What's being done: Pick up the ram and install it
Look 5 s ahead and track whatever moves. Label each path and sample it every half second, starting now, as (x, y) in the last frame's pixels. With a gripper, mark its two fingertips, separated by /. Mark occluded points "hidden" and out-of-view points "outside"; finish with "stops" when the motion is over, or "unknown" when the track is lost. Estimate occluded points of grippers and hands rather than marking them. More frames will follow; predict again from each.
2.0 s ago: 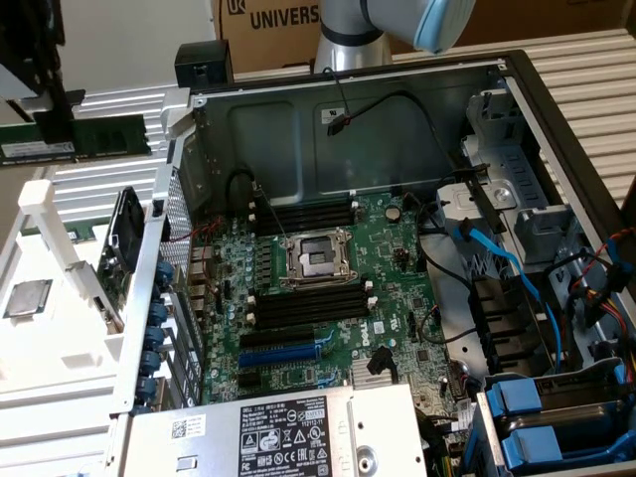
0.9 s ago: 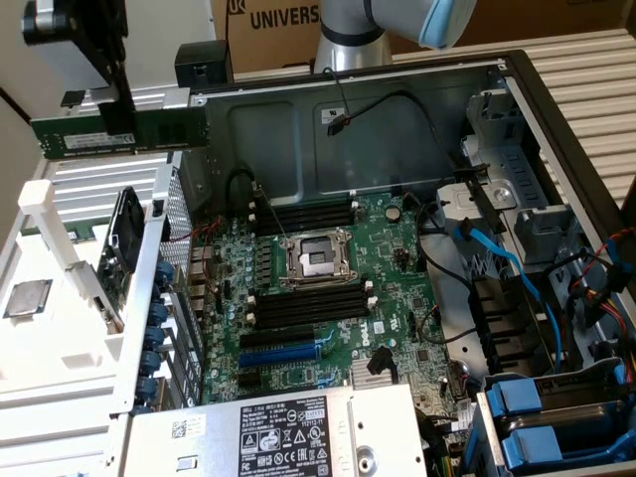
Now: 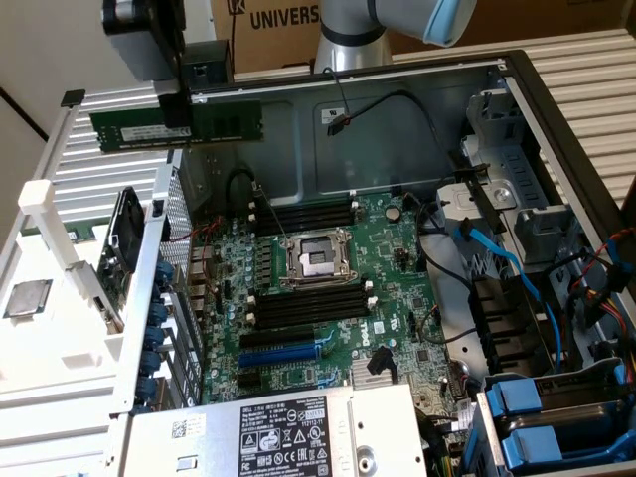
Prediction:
green RAM stick: (178, 127) (216, 122) (250, 118) (277, 116) (294, 124) (301, 134) (301, 134) (301, 134) (301, 128) (301, 121) (299, 111)
gripper: (112, 41)/(111, 44) (177, 43)/(177, 46) (217, 44)/(217, 47) (254, 47)/(254, 50) (273, 61)/(274, 64) (281, 71)/(281, 75) (281, 72)/(281, 75) (281, 72)/(281, 75) (281, 72)/(281, 75) (280, 61)/(281, 64) (278, 50)/(278, 53)

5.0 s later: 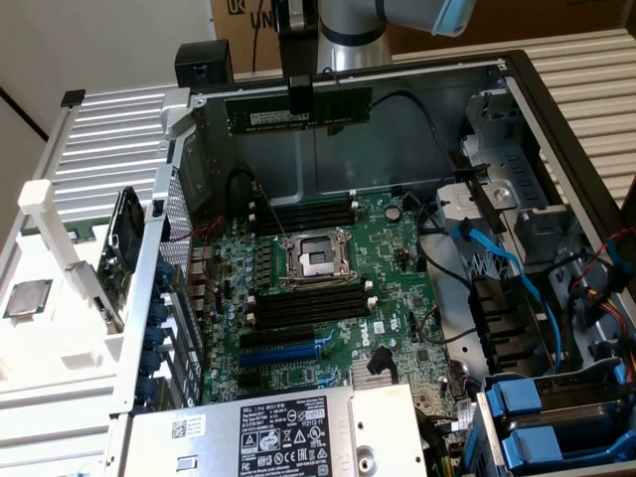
green RAM stick: (299, 111) (298, 121) (299, 130) (303, 138) (308, 146) (312, 154) (314, 161) (314, 171) (314, 184) (315, 196) (311, 203)
gripper: (278, 50)/(278, 53) (272, 56)/(272, 59) (273, 69)/(274, 72) (278, 80)/(278, 83) (279, 92)/(279, 95) (288, 97)/(288, 100) (290, 105)/(290, 108) (289, 115)/(289, 118) (288, 129)/(288, 132) (287, 142)/(287, 145) (283, 152)/(283, 155)

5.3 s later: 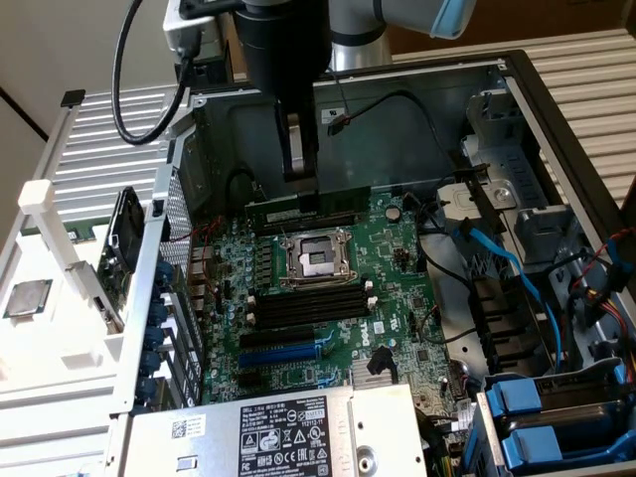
green RAM stick: (308, 208) (308, 212) (308, 217) (308, 225) (310, 240) (311, 251) (311, 261) (312, 269) (312, 274) stops
gripper: (278, 155)/(278, 158) (274, 156)/(274, 159) (274, 161)/(274, 164) (274, 172)/(274, 175) (274, 185)/(274, 188) (274, 199)/(274, 202) (274, 210)/(274, 213) (274, 219)/(274, 222) stops

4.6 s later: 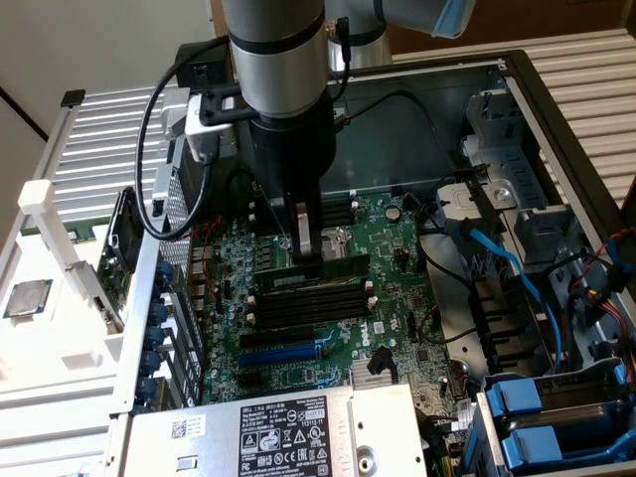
green RAM stick: (312, 274) (313, 276) (313, 278) (313, 282) (312, 283) (312, 284) (312, 285) (312, 288) stops
gripper: (274, 223)/(274, 226) (275, 224)/(275, 227) (275, 228)/(275, 231) (274, 231)/(274, 234) (272, 232)/(272, 235) (272, 233)/(272, 236) (272, 234)/(272, 237) (272, 236)/(272, 240) (272, 240)/(272, 243) stops

